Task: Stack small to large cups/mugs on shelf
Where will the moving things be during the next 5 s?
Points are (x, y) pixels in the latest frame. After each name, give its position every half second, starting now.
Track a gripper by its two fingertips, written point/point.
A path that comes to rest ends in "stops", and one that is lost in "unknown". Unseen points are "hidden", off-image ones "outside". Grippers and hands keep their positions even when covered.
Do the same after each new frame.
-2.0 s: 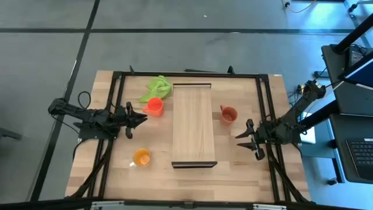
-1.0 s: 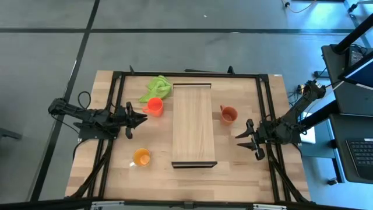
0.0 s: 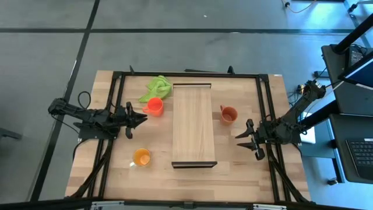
robot's left gripper: (148, 116)/(148, 119) (146, 113)/(147, 116) (145, 111)/(146, 113) (142, 107)/(142, 109) (141, 106)/(140, 108) (141, 106)/(140, 108) (141, 106)/(140, 108) (138, 103)/(137, 105) (135, 110)/(135, 111) (134, 105)/(134, 106) (133, 103)/(133, 103)
robot's right gripper: (237, 145)/(235, 138) (237, 145)/(235, 138) (237, 145)/(235, 138) (237, 145)/(235, 138) (237, 145)/(235, 138) (237, 143)/(236, 136) (240, 143)/(238, 136) (238, 124)/(239, 116) (229, 91)/(233, 87) (220, 93)/(222, 87) (213, 94)/(215, 88)

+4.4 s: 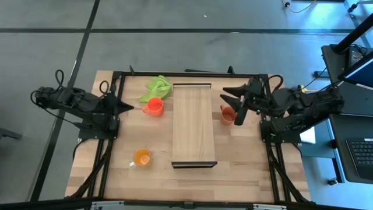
robot's left gripper: (135, 108)/(135, 108) (133, 102)/(133, 102) (133, 103)/(133, 103) (131, 128)/(131, 128) (128, 136)/(128, 138) (129, 140)/(131, 144) (143, 137)/(144, 141) (149, 121)/(148, 125) (148, 116)/(148, 120) (148, 114)/(148, 118) (144, 112)/(145, 116)
robot's right gripper: (220, 95)/(222, 89) (217, 92)/(219, 86) (206, 90)/(208, 84) (191, 95)/(194, 88) (188, 91)/(192, 83) (190, 86)/(198, 77) (190, 86)/(198, 77) (191, 87)/(197, 77) (201, 85)/(208, 77) (238, 88)/(246, 87) (243, 105)/(251, 105)

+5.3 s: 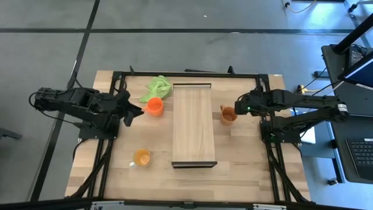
terracotta mug: (228, 116) (228, 116) (228, 116) (228, 116) (228, 116) (228, 116) (229, 115) (230, 110) (222, 104) (210, 106) (199, 112)
robot's left gripper: (142, 109)/(144, 112) (136, 109)/(139, 112) (133, 108)/(136, 111) stops
robot's right gripper: (241, 111)/(249, 112) (232, 115)/(240, 116) (232, 118)/(240, 118) (236, 117)/(240, 117) (234, 118)/(239, 118) (236, 117)/(237, 117) (236, 116)/(237, 116) (236, 109)/(237, 109) (233, 99)/(235, 99) (214, 104)/(215, 104) (203, 109)/(203, 108)

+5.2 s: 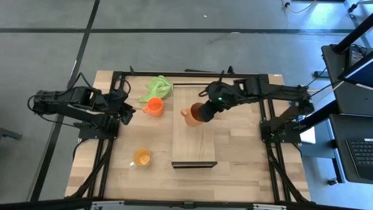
robot's right gripper: (203, 109)/(204, 109) (199, 112)/(200, 111) (197, 114)/(198, 113) (196, 109)/(197, 109) (196, 107)/(197, 106) (197, 109)/(198, 108) (197, 110)/(198, 109) (196, 113)/(196, 112) (197, 112)/(198, 111) (196, 112)/(199, 109) (193, 107)/(197, 103)

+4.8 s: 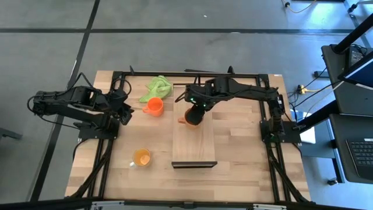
bright orange cup: (154, 107) (154, 107) (154, 107) (154, 107) (154, 107) (154, 107) (154, 107) (154, 107) (161, 98) (180, 90) (187, 91)
robot's left gripper: (131, 108)/(134, 111) (134, 115)/(136, 119) (133, 125)/(135, 129) (146, 110)/(146, 114) (148, 99)/(149, 103) (151, 99)/(152, 103) (154, 99)/(155, 102) (153, 102)/(153, 103) (159, 87)/(159, 87) (181, 79)/(181, 79) (191, 84)/(191, 84)
robot's right gripper: (196, 112)/(199, 108) (193, 97)/(197, 92) (196, 91)/(200, 86) (196, 92)/(200, 87) (198, 96)/(203, 92) (199, 96)/(204, 91) (199, 96)/(205, 91) (202, 93)/(208, 89) (208, 84)/(214, 80) (216, 74)/(222, 72) (219, 74)/(224, 72)

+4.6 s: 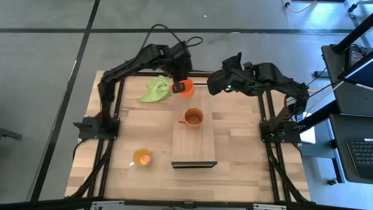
bright orange cup: (184, 88) (188, 92) (193, 96) stops
robot's left gripper: (185, 79)/(185, 79) (192, 85)/(192, 85) (194, 88)/(194, 88) (195, 85)/(195, 87) (187, 78)/(188, 81) (157, 101)/(157, 104) (142, 131)/(142, 133) (131, 142)/(133, 144) (136, 150)/(138, 152) (137, 150)/(139, 153) (139, 153)/(141, 155)
robot's right gripper: (217, 74)/(223, 71) (219, 74)/(224, 72) (220, 73)/(225, 71) (219, 73)/(226, 70) (221, 69)/(229, 65) (219, 71)/(227, 67) (218, 74)/(226, 69) (218, 75)/(226, 70) (218, 75)/(226, 70) (217, 78)/(224, 72) (216, 82)/(223, 76)

